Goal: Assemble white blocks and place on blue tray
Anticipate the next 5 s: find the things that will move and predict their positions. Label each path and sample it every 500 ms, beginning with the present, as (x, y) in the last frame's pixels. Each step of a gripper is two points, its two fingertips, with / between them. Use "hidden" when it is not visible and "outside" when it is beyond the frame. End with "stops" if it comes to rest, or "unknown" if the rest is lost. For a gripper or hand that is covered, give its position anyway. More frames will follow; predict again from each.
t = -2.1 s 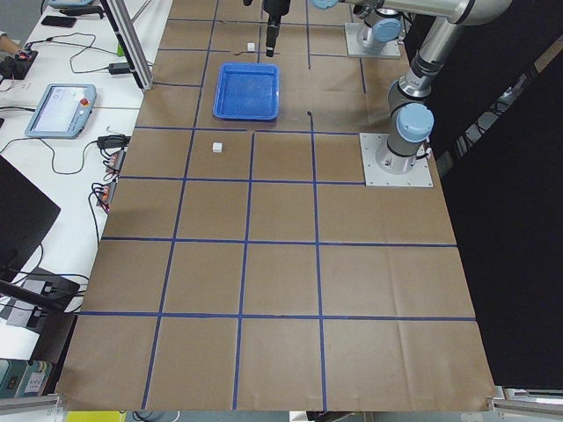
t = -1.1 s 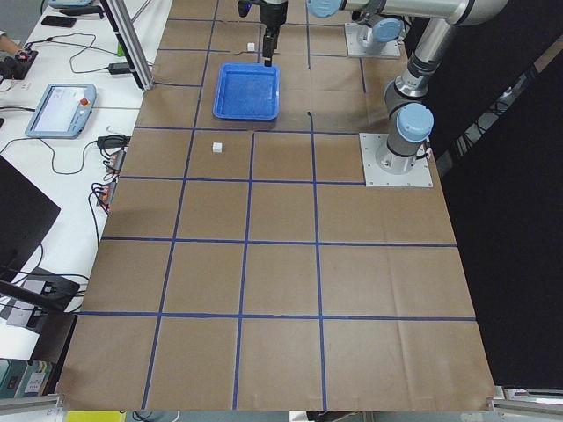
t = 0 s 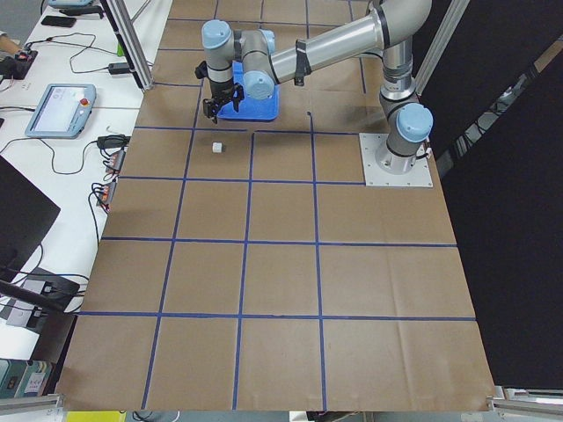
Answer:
white block: (217, 148) (217, 148) (217, 148) (218, 147) (221, 137) (228, 121) (239, 108) (250, 96) stops
robot's left gripper: (216, 122)/(236, 111) (207, 137)/(228, 135) (210, 146)/(231, 145) (212, 148)/(230, 147) (216, 144)/(224, 144) (231, 113)/(239, 113) (244, 100)/(252, 100) (247, 97)/(255, 97) (245, 96)/(258, 97) (242, 88)/(263, 88) (251, 74)/(274, 72)
robot's right gripper: (265, 1)/outside (258, 15)/(239, 14) (262, 34)/(244, 34) (265, 43)/(248, 43) (264, 43)/(246, 43) (263, 46)/(246, 46) (260, 48)/(246, 47) (256, 49)/(249, 48) (255, 44)/(248, 44) (256, 41)/(248, 40) (252, 53)/(245, 52)

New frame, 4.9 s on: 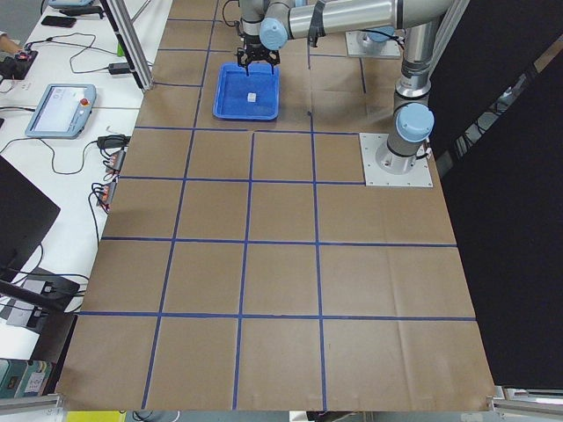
robot's left gripper: (250, 76)/(272, 74) (261, 58)/(284, 52) (264, 59)/(283, 47) (270, 59)/(279, 43) stops
robot's right gripper: (253, 51)/(246, 50) (248, 67)/(241, 66) (251, 85)/(243, 83) (253, 90)/(246, 89) (254, 91)/(246, 90) (256, 93)/(248, 92) stops

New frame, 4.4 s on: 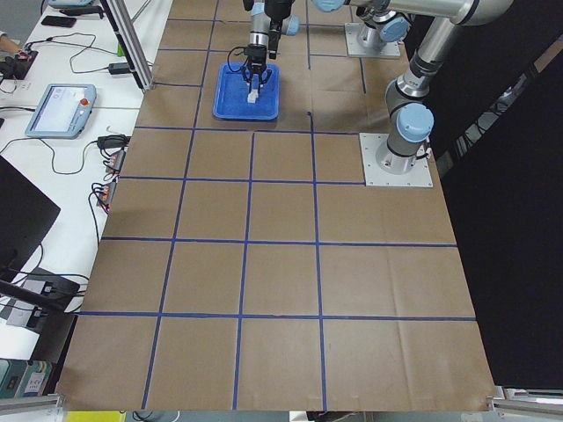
robot's left gripper: (272, 59)/(276, 42) (272, 59)/(276, 42) (273, 60)/(276, 42) (273, 59)/(276, 42) (273, 59)/(276, 41) (273, 58)/(276, 41) (276, 57)/(280, 40) (276, 58)/(279, 41) (275, 59)/(278, 42) (273, 63)/(276, 45) (268, 70)/(272, 53)
robot's right gripper: (259, 95)/(251, 94) (258, 95)/(250, 94) (257, 95)/(250, 94) (258, 95)/(249, 93) (260, 93)/(247, 92) (258, 84)/(239, 80) (260, 60)/(244, 57) (266, 35)/(254, 29) (269, 5)/outside outside outside

